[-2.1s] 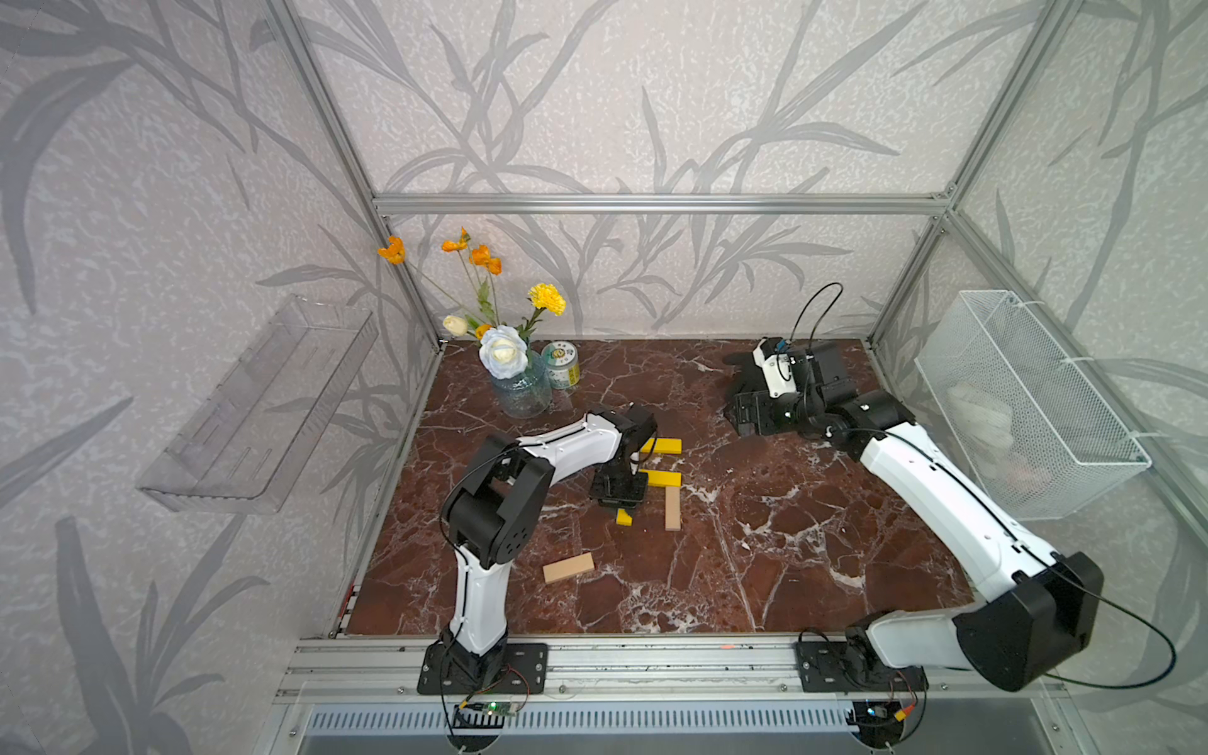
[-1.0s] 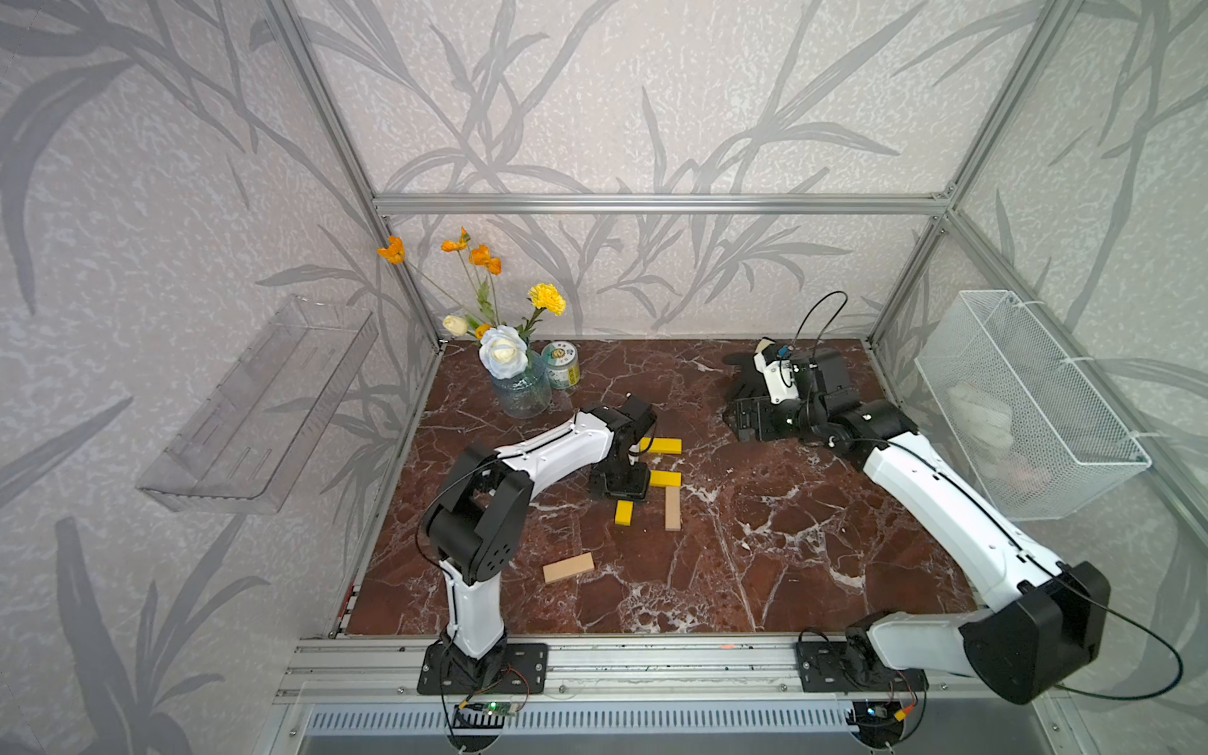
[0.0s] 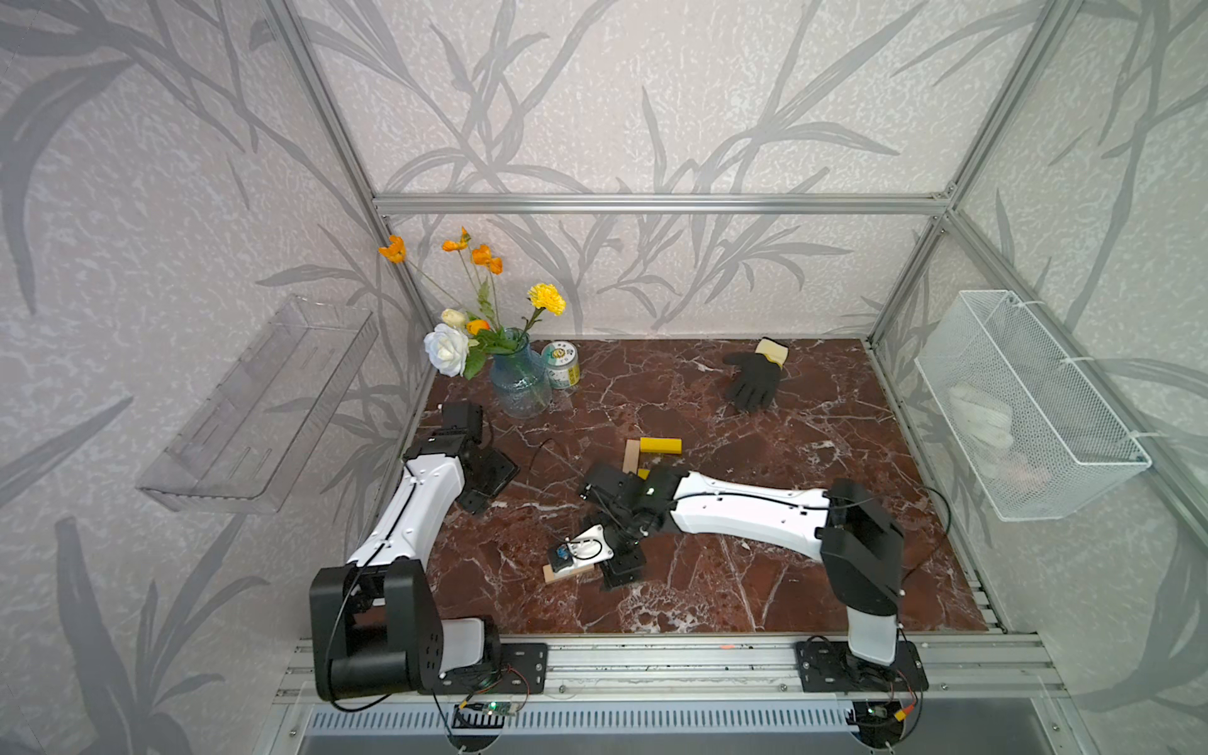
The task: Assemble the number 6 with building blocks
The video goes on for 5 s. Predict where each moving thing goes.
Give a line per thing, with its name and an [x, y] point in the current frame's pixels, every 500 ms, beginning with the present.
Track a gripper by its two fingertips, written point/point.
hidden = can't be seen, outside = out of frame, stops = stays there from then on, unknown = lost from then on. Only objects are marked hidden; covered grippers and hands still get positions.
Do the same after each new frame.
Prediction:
plain wooden block: [568, 566] [568, 568] [568, 571] [578, 570] [602, 562] [621, 547] [631, 541] [634, 539] [634, 536] stops
robot's left gripper: [488, 503]/[511, 476] [472, 523]/[495, 494] [471, 525]/[494, 497] [473, 532]/[496, 504] stops
robot's right gripper: [602, 588]/[585, 545] [585, 590]/[576, 554] [572, 583]/[566, 548] [585, 577]/[582, 561] [614, 565]/[612, 549] [633, 551]/[633, 535] [639, 547]/[640, 532] stops

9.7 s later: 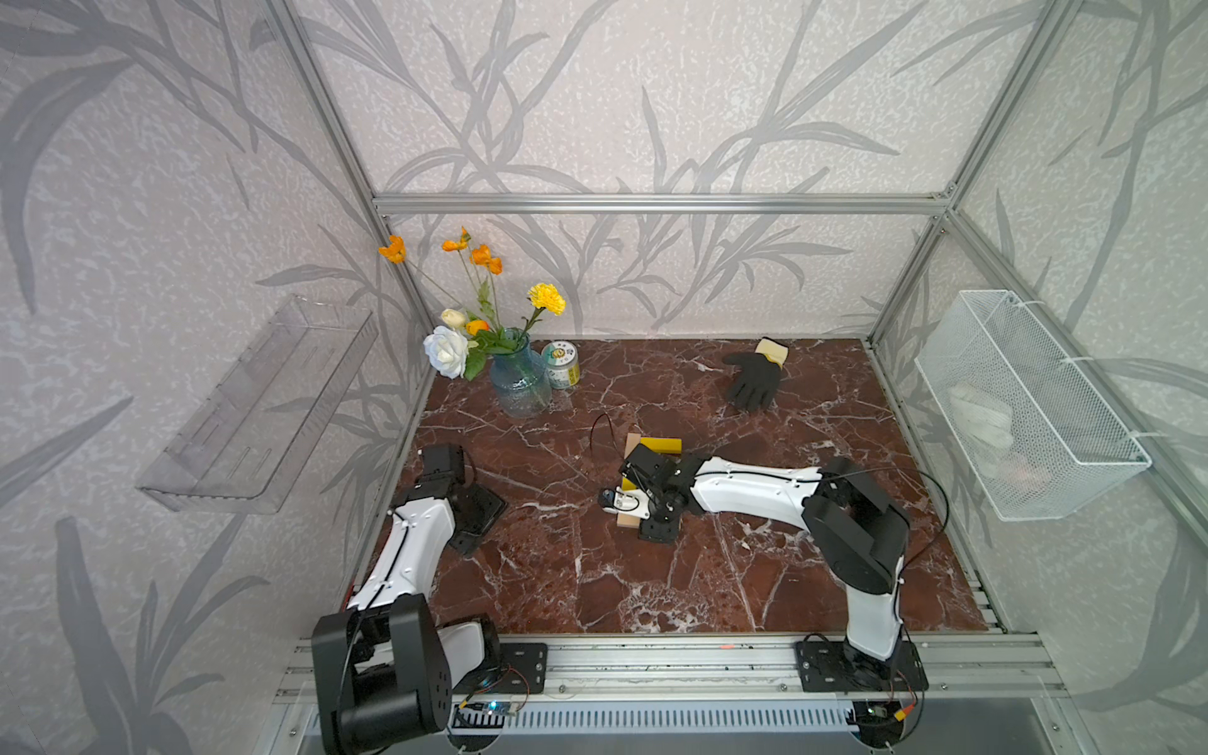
robot's left gripper: [480, 539]/[500, 510] [480, 540]/[501, 511] [480, 540]/[501, 511] [480, 540]/[501, 512] [480, 540]/[501, 512] [480, 541]/[501, 512] [480, 541]/[501, 512] [480, 541]/[501, 512] [480, 541]/[501, 512] [497, 492]/[527, 463] [473, 486]/[521, 470]
robot's right gripper: [649, 537]/[652, 504] [654, 492]/[659, 460] [680, 475]/[680, 474] [697, 515]/[697, 514] [688, 521]/[689, 520] [685, 526]/[686, 525] [684, 528]/[684, 527] [684, 528]/[684, 527] [692, 527]/[699, 504] [741, 460]/[782, 429] [794, 500]/[845, 490]

